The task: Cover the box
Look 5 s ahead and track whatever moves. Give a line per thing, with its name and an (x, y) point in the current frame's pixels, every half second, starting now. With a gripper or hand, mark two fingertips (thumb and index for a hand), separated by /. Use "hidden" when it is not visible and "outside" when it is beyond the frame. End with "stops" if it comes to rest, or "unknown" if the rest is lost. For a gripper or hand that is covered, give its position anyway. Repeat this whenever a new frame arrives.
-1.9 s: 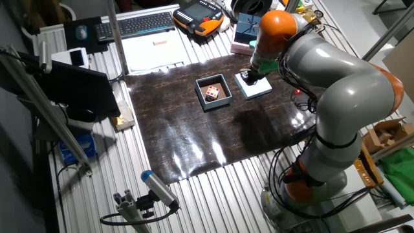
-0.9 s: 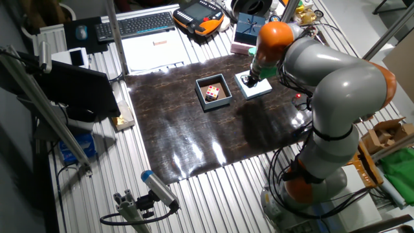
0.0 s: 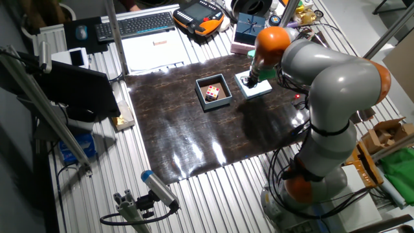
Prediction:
human hand: (139, 10)/(135, 11) outside outside outside outside (149, 5)/(155, 6) outside outside outside outside outside
gripper: (249, 86)/(249, 86) (251, 84)/(251, 84) (251, 83)/(251, 83) (251, 83)/(251, 83) (251, 83)/(251, 83) (252, 80)/(252, 80) (254, 79)/(254, 79) (254, 79)/(254, 79) (253, 80)/(256, 79) stops

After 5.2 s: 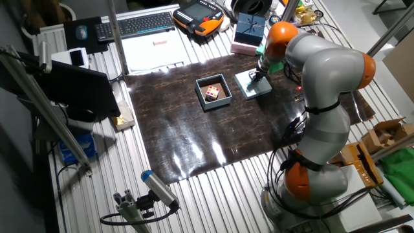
light blue box lid: (253, 84) (253, 84) (253, 84) (253, 84) (254, 83) (254, 80) (253, 78) (250, 77) (246, 78) (241, 80) (241, 80)
gripper: (251, 82)/(254, 81) (251, 82)/(254, 81) (251, 81)/(253, 81) (252, 81)/(252, 81) (253, 80)/(253, 80) (253, 77)/(253, 77) (252, 75)/(252, 75) (249, 73)/(249, 73) (244, 75)/(244, 75) (240, 77)/(240, 76) (240, 77)/(240, 77)

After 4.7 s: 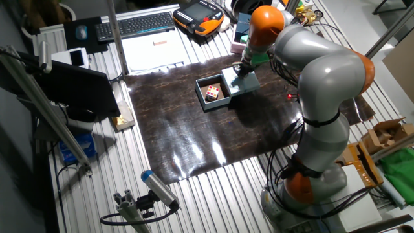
light blue box lid: (241, 80) (241, 80) (240, 80) (234, 79) (224, 82) (216, 85) (213, 87) stops
gripper: (240, 77)/(240, 77) (240, 77)/(240, 76) (240, 77)/(240, 77) (234, 76)/(234, 76) (224, 78)/(224, 78) (215, 81)/(215, 81) (212, 82)/(212, 82) stops

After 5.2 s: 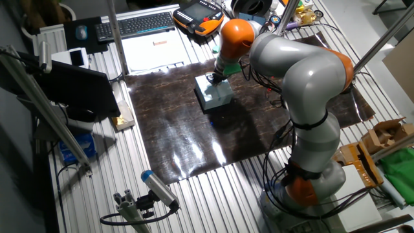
gripper: (214, 84)/(214, 84) (214, 85)/(214, 85) (214, 85)/(214, 85) (214, 85)/(214, 85) (214, 86)/(214, 86) (214, 86)/(214, 86) (214, 87)/(214, 87) (213, 87)/(215, 87) (212, 86)/(217, 85) (218, 81)/(218, 81) (226, 77)/(226, 77)

